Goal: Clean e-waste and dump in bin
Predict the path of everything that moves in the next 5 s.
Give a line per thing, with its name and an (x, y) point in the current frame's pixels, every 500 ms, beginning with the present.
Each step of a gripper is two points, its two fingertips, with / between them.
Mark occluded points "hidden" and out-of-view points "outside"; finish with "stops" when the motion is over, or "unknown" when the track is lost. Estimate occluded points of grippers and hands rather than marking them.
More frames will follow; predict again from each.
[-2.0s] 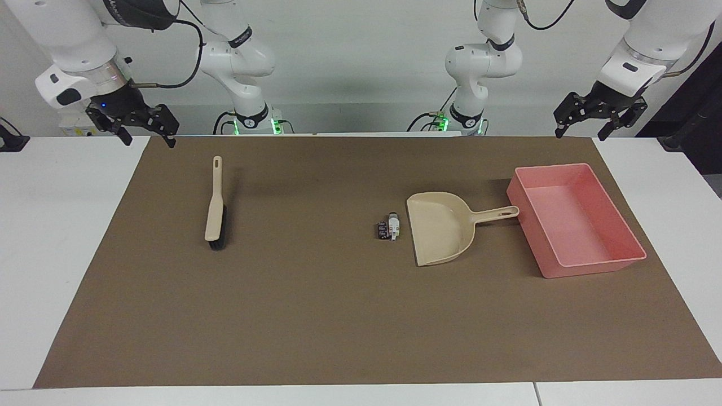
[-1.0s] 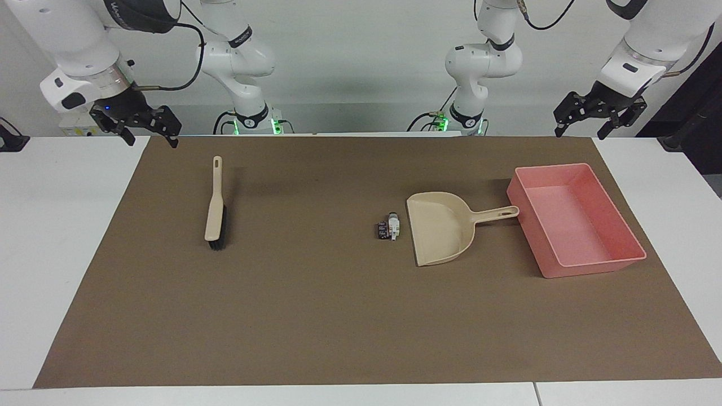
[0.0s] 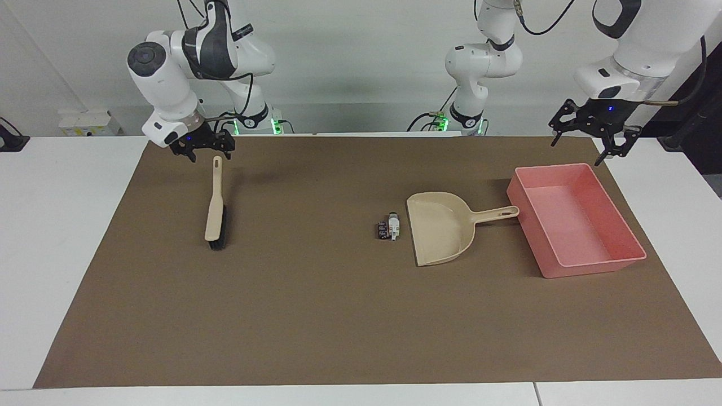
beige hand brush with black bristles: (215, 208) (215, 208) (215, 208) (216, 208) (219, 208) (242, 207) (287, 205) (330, 208) (345, 209) (360, 206) (374, 206)
robot's left gripper: (557, 144)/(597, 162) (539, 162)/(565, 188) (505, 183)/(520, 209) (492, 201)/(506, 226) (482, 207)/(494, 231) (481, 209)/(492, 229) (481, 215)/(485, 224) stops
robot's right gripper: (196, 160)/(228, 158) (203, 185)/(231, 183) (204, 187)/(228, 185) (208, 186)/(229, 184) (216, 186)/(223, 185) (229, 180)/(238, 178) (278, 178)/(286, 176) (325, 182)/(333, 181) (338, 181)/(346, 181) (353, 180)/(361, 180) (367, 181)/(375, 181)

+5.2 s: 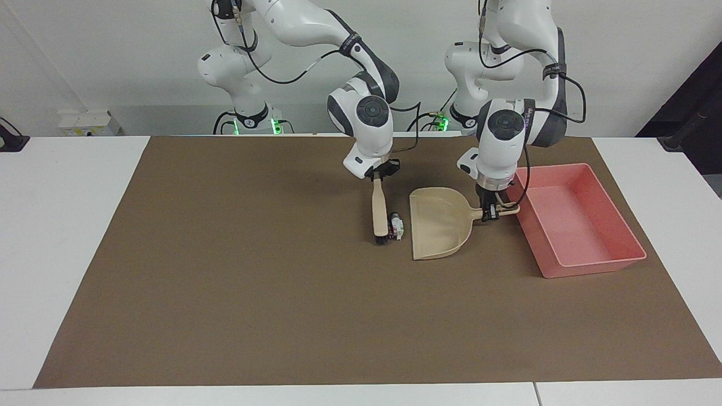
beige hand brush with black bristles: (379, 205) (394, 208) (394, 210) (400, 210) (414, 206) (423, 205) (425, 204) (416, 202) (403, 200) (347, 203) (267, 215)
beige dustpan: (447, 221) (447, 221) (447, 221) (446, 221) (446, 221) (443, 222) (439, 223) (440, 223) (441, 223) (451, 218) (479, 197)
small black electronic component: (389, 230) (403, 230) (404, 230) (410, 230) (423, 230) (430, 231) (432, 231) (430, 232) (430, 232) (439, 225) (464, 206)
white and orange electrical switch: (397, 226) (410, 226) (410, 226) (418, 223) (432, 223) (439, 224) (441, 224) (440, 223) (441, 223) (451, 218) (478, 198)
robot's left gripper: (484, 212)/(486, 221) (484, 212)/(486, 221) (484, 212)/(486, 221) (484, 212)/(486, 220) (482, 211)/(484, 220) (481, 211)/(483, 220) (475, 215)/(477, 224) (475, 216)/(478, 224) (476, 216)/(478, 225) (485, 214)/(487, 222) (519, 191)/(522, 201)
robot's right gripper: (372, 180)/(380, 180) (389, 182)/(397, 182) (389, 185)/(397, 185) (398, 185)/(406, 185) (412, 183)/(420, 182) (427, 177)/(435, 177) (425, 178)/(433, 178) (413, 177)/(421, 177) (405, 172)/(413, 172) (337, 175)/(346, 174) (260, 184)/(269, 183)

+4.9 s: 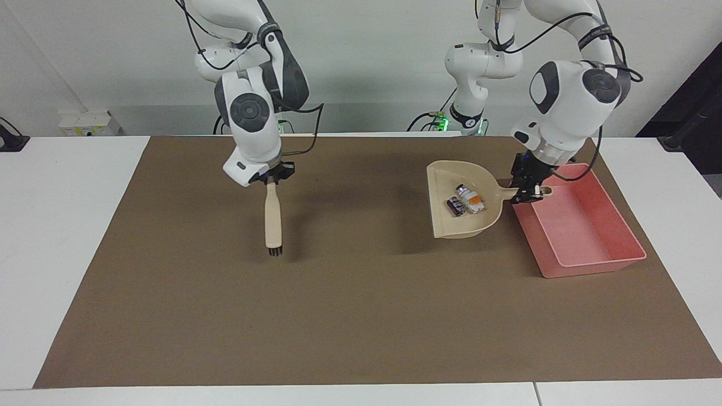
beige hand brush with black bristles: (273, 214) (214, 219) (205, 222) (207, 219) (211, 213) stops
beige dustpan: (472, 197) (545, 192) (611, 190) (617, 195) (611, 191) (606, 181) (553, 188) (488, 203) (455, 215) (448, 220) (446, 220)
small black electronic component: (456, 206) (536, 198) (602, 196) (594, 213) hidden hidden hidden hidden hidden hidden hidden
white and orange electrical switch: (470, 198) (545, 190) (611, 186) (617, 194) (580, 203) (557, 226) (552, 233) stops
robot's left gripper: (513, 192)/(516, 202) (584, 181)/(591, 191) (657, 168)/(666, 177) (665, 175)/(671, 185) (658, 171)/(664, 181) (655, 154)/(661, 164) (612, 164)/(618, 174) (523, 192)/(526, 201) (490, 206)/(493, 215) (486, 210)/(488, 219) (477, 200)/(481, 223)
robot's right gripper: (267, 183)/(276, 182) (213, 189)/(222, 189) (206, 194)/(214, 194) (208, 192)/(216, 192) (203, 191)/(220, 191) (192, 193)/(222, 193) (167, 175)/(203, 177) (142, 149)/(183, 152) (150, 165)/(190, 167) (142, 154)/(183, 157) (139, 154)/(181, 157)

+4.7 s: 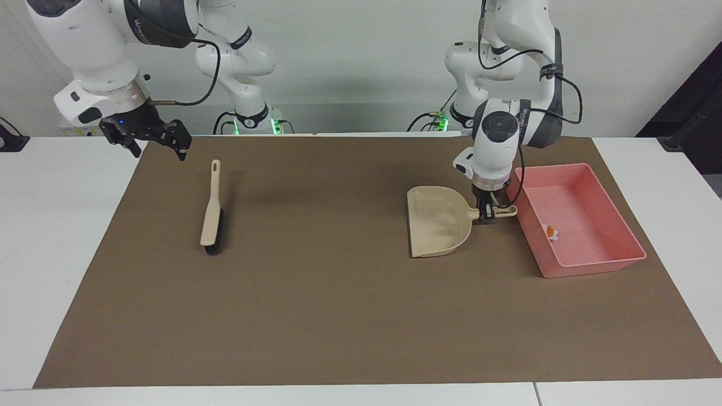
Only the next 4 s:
robot's left gripper: (480, 208)/(483, 220) (486, 188)/(494, 213) (504, 173)/(532, 190) (528, 177)/(564, 181) (563, 146)/(603, 149) (575, 141)/(614, 141) stops

